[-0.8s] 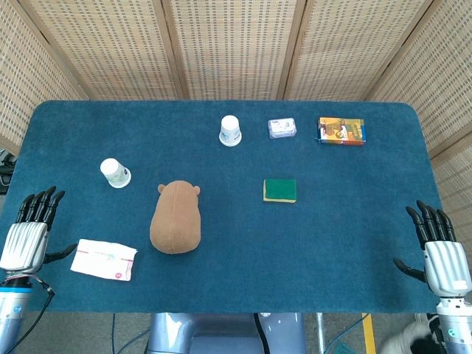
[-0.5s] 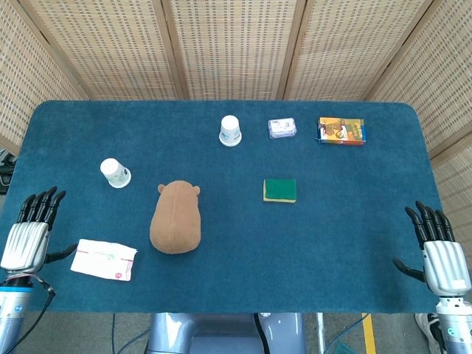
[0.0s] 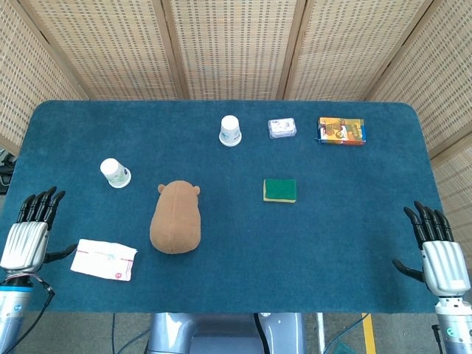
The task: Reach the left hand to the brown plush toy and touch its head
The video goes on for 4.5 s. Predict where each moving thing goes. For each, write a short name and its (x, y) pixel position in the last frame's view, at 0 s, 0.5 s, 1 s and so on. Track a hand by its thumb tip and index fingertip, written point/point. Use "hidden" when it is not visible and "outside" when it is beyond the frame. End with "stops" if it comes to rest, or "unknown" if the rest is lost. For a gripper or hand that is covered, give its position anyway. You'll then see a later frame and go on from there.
left robot hand: (77, 245)/(64, 192) (78, 243)/(66, 190) (87, 211)/(85, 185) (116, 190)/(117, 175) (139, 191)/(139, 180) (152, 192)/(152, 182) (159, 190)/(160, 182) (161, 190)/(162, 183) stops
right robot hand: (393, 260)/(405, 208) (392, 261)/(403, 209) (390, 262)/(401, 210) (390, 261)/(400, 210) (395, 259)/(408, 207) (398, 257)/(414, 206) stops

